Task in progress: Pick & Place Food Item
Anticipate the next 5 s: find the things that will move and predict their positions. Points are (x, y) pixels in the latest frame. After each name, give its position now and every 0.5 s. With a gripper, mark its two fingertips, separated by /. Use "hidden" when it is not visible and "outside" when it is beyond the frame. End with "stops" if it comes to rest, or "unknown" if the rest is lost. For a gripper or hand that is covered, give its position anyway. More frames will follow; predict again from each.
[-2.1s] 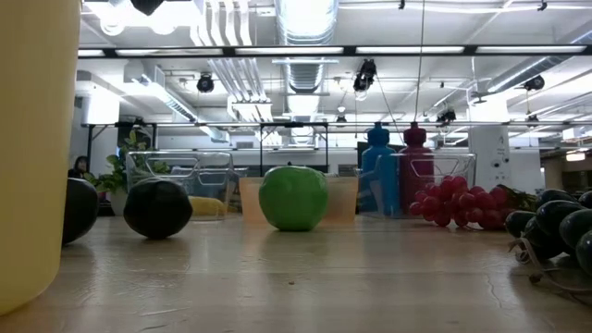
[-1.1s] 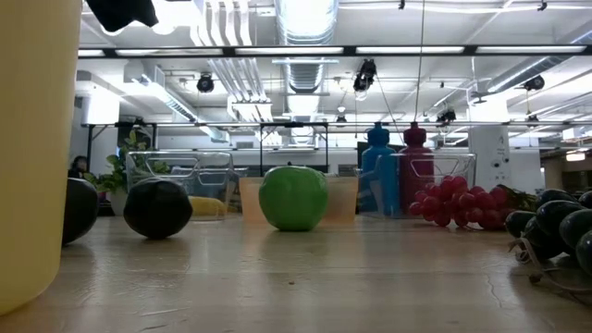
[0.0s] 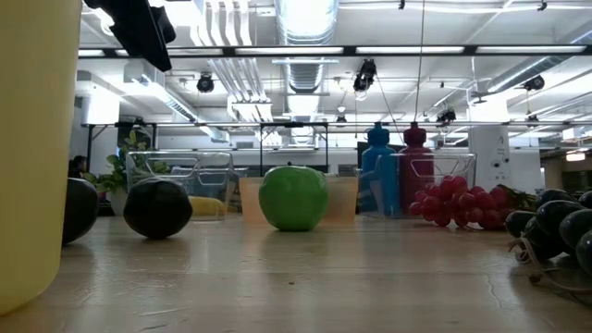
dark avocado: (157, 208) (157, 208) (157, 208) (157, 208) (157, 208) (157, 208) (157, 208) (156, 208) (164, 183) (175, 151) (183, 142)
robot's left gripper: (166, 70)/(156, 52) (164, 74)/(154, 58) (161, 82)/(151, 67) (170, 77)/(160, 61) (182, 99)/(173, 88) (182, 151)/(157, 148) (174, 181)/(142, 189) (171, 194)/(142, 203) (165, 197)/(147, 201) (177, 159)/(163, 158) (194, 85)/(196, 79)

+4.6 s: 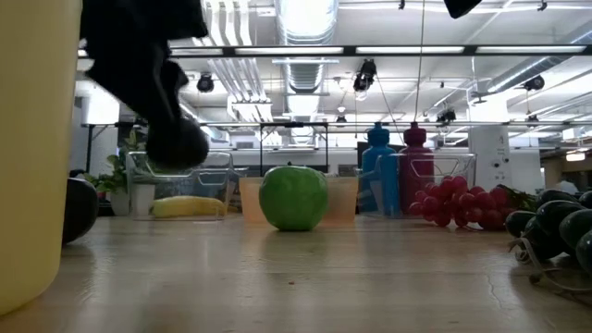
dark avocado: (177, 144) (184, 141) (192, 138) (201, 169) (210, 201) (209, 201) (195, 201) (187, 201) stops
robot's left gripper: (184, 137)/(173, 134) (196, 86)/(200, 80) (190, 127)/(201, 126) (188, 140)/(201, 141) (186, 141)/(204, 142) (169, 125)/(166, 119) (127, 88)/(75, 60) (128, 93)/(71, 63) (109, 148)/(28, 133) (100, 176)/(12, 173) (104, 177)/(20, 173)

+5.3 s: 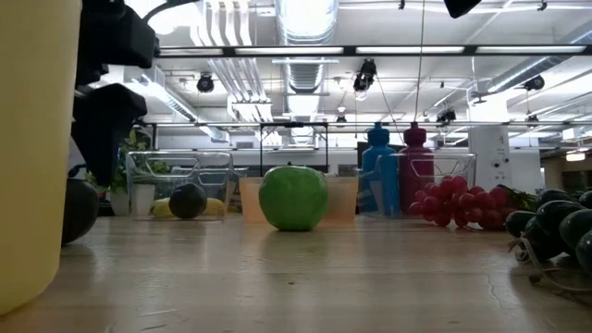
dark avocado: (188, 201) (188, 201) (188, 201) (188, 201) (188, 201) (188, 201) (188, 201) (188, 201) (188, 201) (201, 201) (201, 201)
dark avocado: (63, 211) (64, 211) (65, 211) (67, 211) (108, 141) (151, 111) (171, 120) (173, 137) (175, 154) (162, 184) (162, 184)
robot's left gripper: (106, 182)/(21, 179) (102, 194)/(20, 196) (97, 207)/(30, 211) (87, 206)/(47, 208) (130, 140)/(103, 144) (172, 97)/(165, 107) (183, 123)/(182, 130) (187, 136)/(189, 141) (179, 150)/(180, 157) (178, 150)/(180, 158) (186, 111)/(195, 117)

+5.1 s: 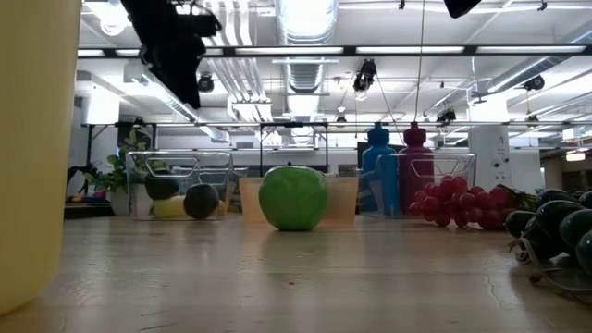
robot's left gripper: (186, 102)/(196, 107) (188, 70)/(200, 73) (191, 59)/(202, 60) (190, 56)/(201, 55) (189, 58)/(197, 59) (183, 62)/(174, 58) (168, 40)/(136, 25) (135, 21)/outside outside outside outside

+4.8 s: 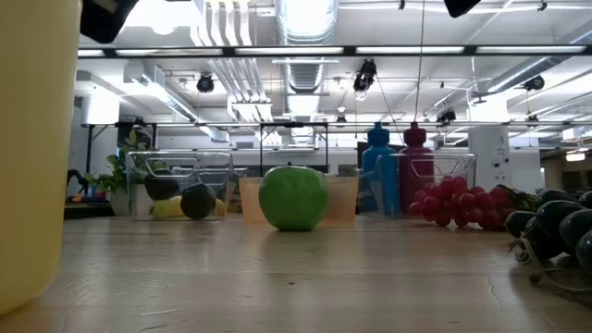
yellow plastic bottle: (35, 150) (40, 150) (42, 152) (43, 153) (43, 153) (49, 154) (52, 154) (53, 155) (56, 157) (65, 159) (96, 162)
robot's left gripper: outside outside outside (10, 4)/outside (4, 74)/outside (42, 66)/outside (45, 73)/outside (45, 84)/outside (59, 100)/outside (64, 110)/outside (72, 192)/outside

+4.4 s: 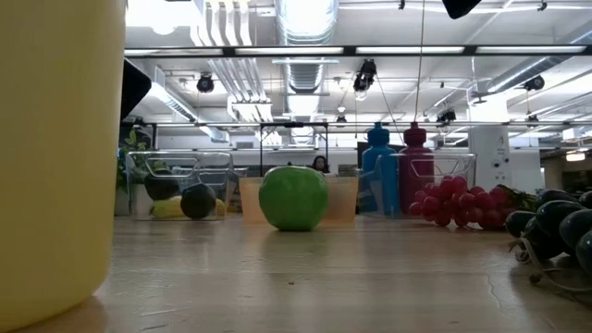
yellow plastic bottle: (58, 158) (90, 161) (122, 164) (154, 166) stops
robot's left gripper: (64, 109)/outside (67, 187)/outside (120, 157)/outside (174, 143)/(63, 113) (163, 68)/(99, 40) (173, 28)/(123, 2) (172, 15)/outside (176, 4)/outside stops

